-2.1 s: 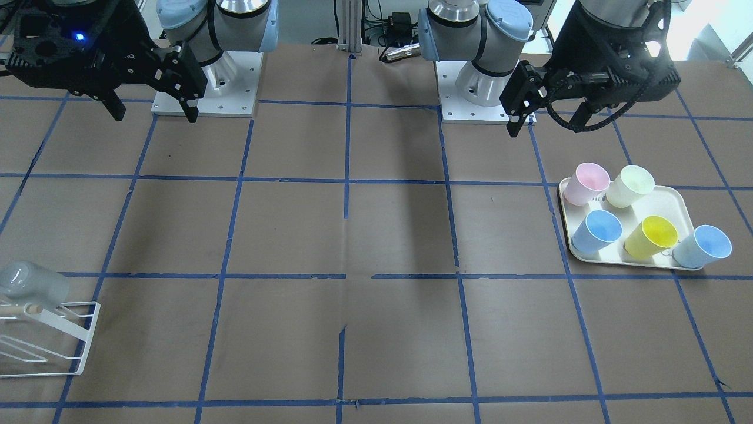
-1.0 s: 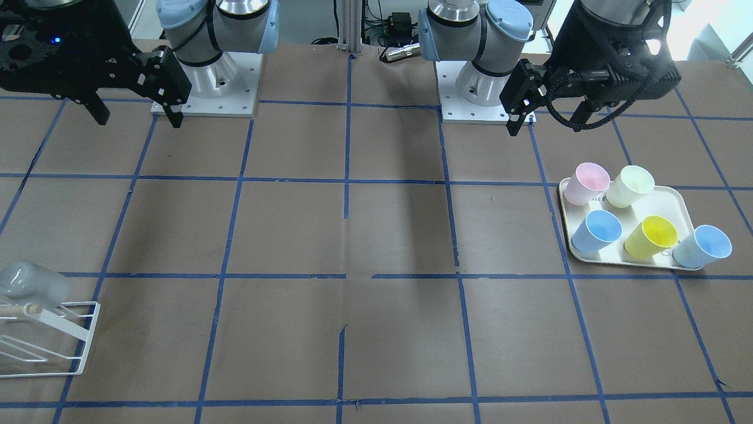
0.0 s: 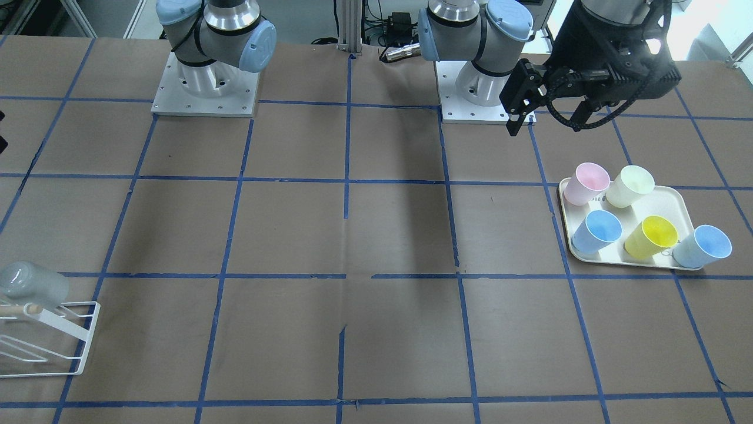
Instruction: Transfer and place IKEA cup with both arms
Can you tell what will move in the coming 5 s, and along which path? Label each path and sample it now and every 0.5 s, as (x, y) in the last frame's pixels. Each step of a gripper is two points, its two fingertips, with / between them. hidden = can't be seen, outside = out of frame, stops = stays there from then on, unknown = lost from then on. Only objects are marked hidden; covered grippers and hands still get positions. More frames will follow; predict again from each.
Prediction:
grey plastic cup: (34, 285) (34, 285) (34, 285) (35, 285) (36, 286) (37, 287) (38, 288) (38, 288) (33, 279) (30, 248) (48, 221)
robot's left gripper: (570, 129)/(513, 133) (570, 128)/(513, 132) (571, 128)/(513, 133) (571, 128)/(513, 132) (571, 128)/(513, 132) (571, 128)/(513, 132) (570, 127)/(512, 131) (570, 126)/(512, 130) (562, 126)/(504, 127) (552, 124)/(496, 124) (549, 127)/(494, 124)
robot's right gripper: outside outside (20, 249)/outside (35, 266)/outside (43, 272)/outside (47, 274)/outside (47, 276)/(2, 277) (46, 278)/(8, 279) (37, 274)/outside (11, 241)/outside (50, 202)/(15, 207)

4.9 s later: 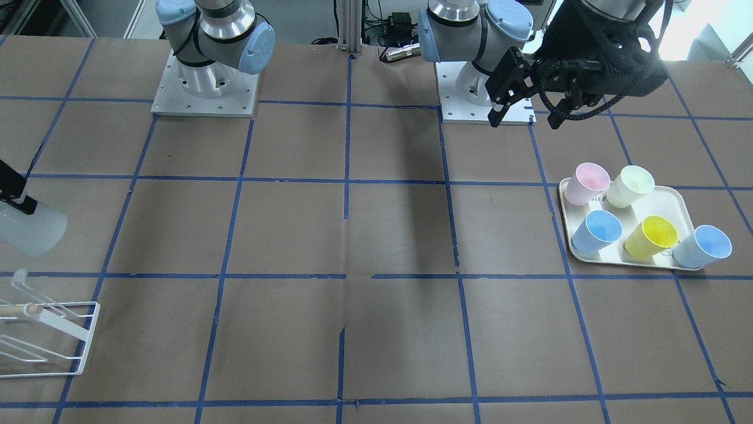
grey plastic cup: (28, 226) (95, 207) (162, 188) (237, 156) (282, 134) (311, 118) (335, 105) (336, 104) (338, 102) (340, 98) (346, 96)
robot's left gripper: (548, 126)/(493, 124) (528, 139)/(480, 129) (489, 167)/(464, 149) (415, 165)/(409, 141) (368, 151)/(372, 121) (357, 157)/(368, 129) (344, 148)/(357, 119) (337, 136)/(347, 111) (335, 125)/(339, 112) (336, 113)/(337, 111) (342, 112)/(342, 111)
robot's right gripper: (25, 209)/outside (106, 189)/(84, 199) (150, 171)/(146, 187) (220, 136)/(222, 158) (289, 100)/(285, 128) (319, 86)/(312, 115) (323, 82)/(315, 112) (323, 82)/(316, 111) (323, 82)/(316, 111) (318, 76)/(309, 116) (315, 77)/(306, 117)

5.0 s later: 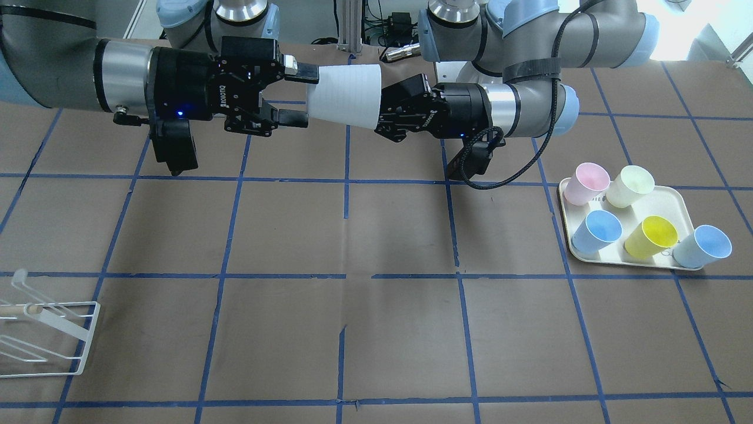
grey plastic cup: (346, 95) (380, 123) (444, 136) (528, 142) (613, 122) (667, 126) (681, 154) (676, 177) (673, 185) stops
robot's left gripper: (342, 112)/(342, 110) (371, 131)/(372, 130) (436, 166)/(435, 165) (531, 161)/(530, 161) (637, 123)/(635, 123) (690, 125)/(688, 125) (700, 162)/(699, 162) (691, 184)/(689, 184) (688, 191)/(687, 190) (688, 196)/(680, 193) (731, 188)/(701, 179)
robot's right gripper: (315, 77)/(306, 117) (276, 89)/(269, 125) (244, 115)/(217, 138) (192, 142)/(146, 146) (169, 161)/(111, 154) (180, 160)/(119, 153) (204, 156)/(141, 152) (209, 147)/(145, 144) stops

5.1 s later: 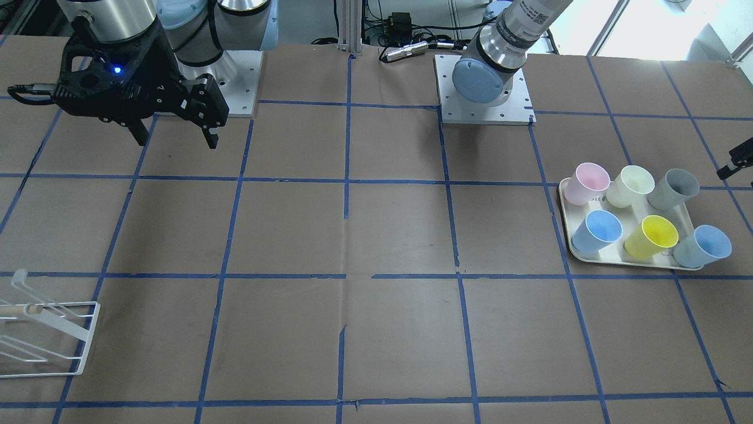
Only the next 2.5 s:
robot's left gripper: (747, 188)/(717, 178) outside/(713, 193) (668, 194)/(611, 188) (565, 153)/(508, 152) (549, 135)/(490, 138) (572, 134)/(514, 139)

